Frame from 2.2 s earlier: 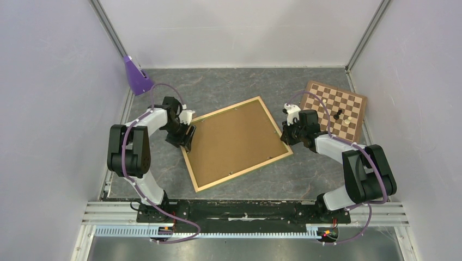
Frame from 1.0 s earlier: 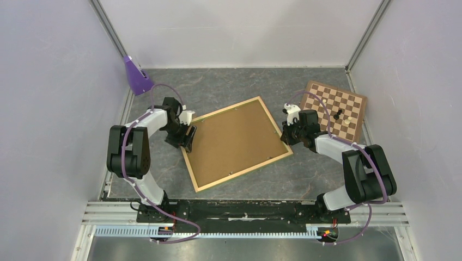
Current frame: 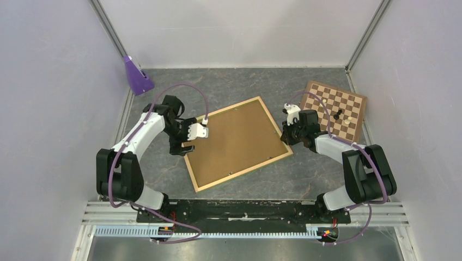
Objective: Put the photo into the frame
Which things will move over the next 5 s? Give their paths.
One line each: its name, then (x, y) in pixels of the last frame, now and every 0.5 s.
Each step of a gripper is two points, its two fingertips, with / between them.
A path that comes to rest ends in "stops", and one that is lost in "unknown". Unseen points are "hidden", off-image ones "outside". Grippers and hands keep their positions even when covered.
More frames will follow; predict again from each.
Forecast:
robot's left gripper: (186, 137)/(184, 155) (194, 147)/(185, 163) (189, 149)/(182, 163) (188, 150)/(181, 162) (188, 151)/(182, 162) (187, 151)/(183, 161) (187, 152)/(183, 160) (187, 153)/(183, 160) (186, 153)/(183, 160) (186, 153)/(183, 160) (186, 143)/(184, 158)

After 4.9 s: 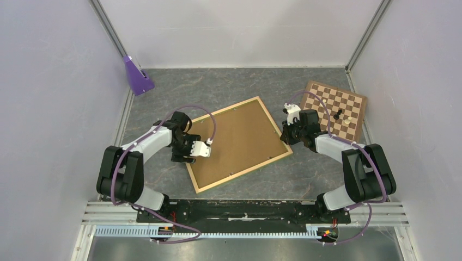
green picture frame with brown backing: (231, 141) (231, 141) (231, 141) (231, 141) (231, 141) (231, 141) (231, 141) (231, 141) (232, 141) (235, 137) (240, 133)
robot's left gripper: (187, 147)/(183, 161) (191, 131)/(193, 147) (201, 122)/(207, 137) (230, 148)/(234, 164) (241, 168)/(245, 181) (243, 169)/(248, 180) (244, 168)/(248, 179) (245, 171)/(246, 175) (244, 172)/(245, 175) (251, 158)/(252, 160) (251, 157)/(251, 159)
robot's right gripper: (281, 138)/(282, 137) (274, 140)/(287, 133) (278, 132)/(294, 122) (287, 137)/(304, 125) (296, 137)/(315, 127) (298, 137)/(316, 129) (298, 137)/(316, 129) (298, 138)/(316, 129) (295, 140)/(313, 129) (294, 134)/(307, 117) (290, 142)/(297, 122)

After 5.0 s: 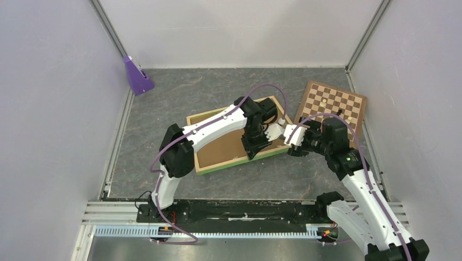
green picture frame with brown backing: (240, 133) (240, 132) (240, 132) (240, 132) (240, 131) (237, 125) (234, 113) (237, 109) (241, 107) (248, 107) (256, 100)
robot's left gripper: (250, 156)/(251, 158) (250, 155)/(251, 157) (250, 157)/(250, 158) (250, 158)/(251, 159) (248, 153)/(250, 158) (237, 119)/(244, 133) (219, 90)/(228, 112) (214, 83)/(222, 107) (216, 74)/(222, 99) (228, 73)/(230, 98) (233, 67)/(235, 91)
robot's right gripper: (291, 143)/(297, 123) (292, 156)/(297, 138) (290, 155)/(294, 137) (287, 151)/(290, 141) (287, 146)/(288, 140) (284, 134)/(286, 128) (277, 128)/(280, 122) (273, 121)/(276, 116) (273, 120)/(275, 115) (276, 117)/(278, 112) (283, 105)/(286, 101)

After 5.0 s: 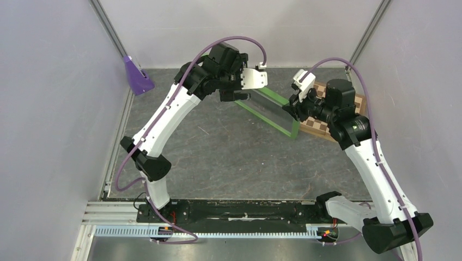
green picture frame with brown backing: (256, 100) (262, 91) (270, 91) (272, 102) (275, 113) (264, 127) (250, 141) stops
robot's left gripper: (233, 67)/(235, 92) (226, 67)/(230, 91) (225, 75)/(229, 98) (226, 82)/(231, 105) (231, 87)/(237, 110) (234, 98)/(240, 119) (229, 109)/(236, 128) (223, 113)/(230, 131) (205, 119)/(217, 135) (191, 131)/(207, 139) (198, 140)/(213, 146)
robot's right gripper: (283, 106)/(286, 102) (289, 97)/(293, 94) (302, 90)/(306, 88) (316, 91)/(320, 90) (317, 121)/(321, 122) (296, 152)/(298, 152) (287, 156)/(291, 157) (288, 150)/(300, 148) (285, 151)/(299, 143) (282, 155)/(295, 145) (279, 163)/(290, 150)

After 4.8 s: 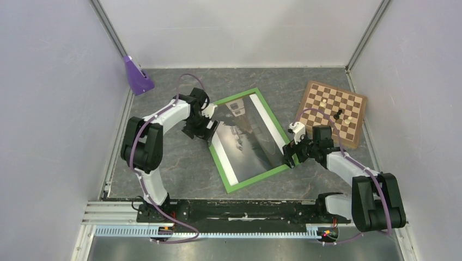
green picture frame with brown backing: (250, 139) (242, 139) (231, 134) (210, 147) (205, 150) (206, 150) (209, 148) (215, 147) (221, 145) (223, 144) (226, 143)
robot's left gripper: (194, 138)/(210, 145) (200, 135)/(215, 140) (200, 118)/(215, 123) (199, 106)/(214, 111) (190, 107)/(206, 112) (156, 120)/(174, 122) (159, 134)/(175, 133) (168, 135)/(183, 132) (189, 122)/(203, 122) (187, 112)/(202, 112) (162, 106)/(180, 106)
robot's right gripper: (281, 160)/(293, 149) (273, 168)/(283, 154) (261, 174)/(268, 158) (243, 182)/(247, 165) (245, 173)/(252, 157) (236, 149)/(248, 134) (237, 142)/(249, 132) (246, 135)/(257, 129) (261, 136)/(275, 131) (266, 125)/(284, 116) (280, 124)/(299, 113)

